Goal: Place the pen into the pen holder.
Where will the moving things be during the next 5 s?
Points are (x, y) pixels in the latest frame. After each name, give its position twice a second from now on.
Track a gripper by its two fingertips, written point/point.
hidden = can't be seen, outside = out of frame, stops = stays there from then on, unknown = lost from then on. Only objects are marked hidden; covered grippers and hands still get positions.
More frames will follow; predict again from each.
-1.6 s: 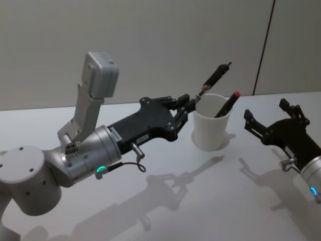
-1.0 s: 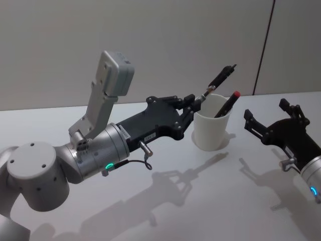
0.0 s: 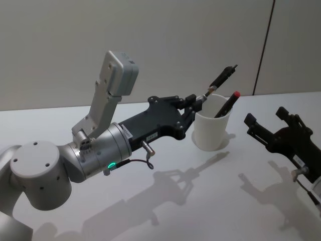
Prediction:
robot's right gripper: (248, 115)/(279, 109) (254, 110)/(281, 109) (260, 98)/(279, 106) (257, 87)/(269, 98) (247, 79)/(259, 93) (238, 75)/(250, 90) (234, 70)/(246, 85) (224, 68)/(236, 83) (216, 66)/(228, 81) (211, 64)/(223, 79) (210, 66)/(222, 81)

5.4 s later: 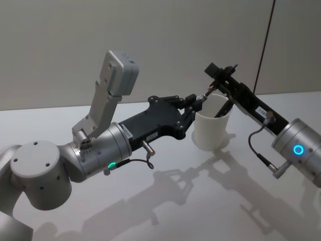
black pen with silver and orange middle: (209, 92) (209, 92) (209, 92) (208, 92) (208, 91) (208, 91) (212, 91) (225, 85) (237, 79) (238, 72) hidden
robot's left gripper: (195, 100)/(199, 104) (195, 100)/(199, 104) (195, 100)/(199, 104) (195, 100)/(199, 104) (194, 99)/(201, 105) (189, 93)/(209, 110) (185, 90)/(213, 114) stops
robot's right gripper: (210, 66)/(222, 82) (209, 64)/(220, 79) (211, 67)/(217, 74) (214, 70)/(216, 73) (214, 70)/(216, 73) (214, 70)/(216, 73) (219, 69)/(221, 71) (231, 65)/(234, 66) (241, 57)/(244, 58) (238, 53)/(242, 52) (225, 58)/(230, 56)

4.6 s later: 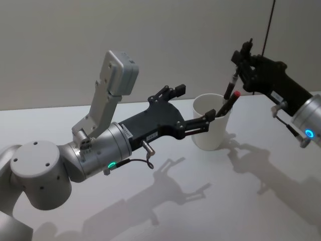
black pen with silver and orange middle: (237, 71) hidden hidden hidden hidden hidden (210, 128) stops
robot's left gripper: (185, 90)/(213, 114) (185, 90)/(213, 114) (185, 90)/(213, 114) (185, 90)/(213, 114) (185, 90)/(213, 114) (185, 90)/(213, 114) (180, 89)/(208, 112) (160, 86)/(190, 106) (140, 85)/(171, 102) (133, 85)/(166, 101) (133, 85)/(165, 101)
robot's right gripper: (235, 54)/(240, 52) (223, 60)/(227, 58) (214, 71)/(218, 68) (207, 78)/(216, 72) (200, 82)/(220, 70) (205, 74)/(232, 60) (212, 73)/(240, 59) (224, 89)/(254, 76) (239, 105)/(272, 94) (247, 111)/(281, 101) (247, 111)/(281, 101)

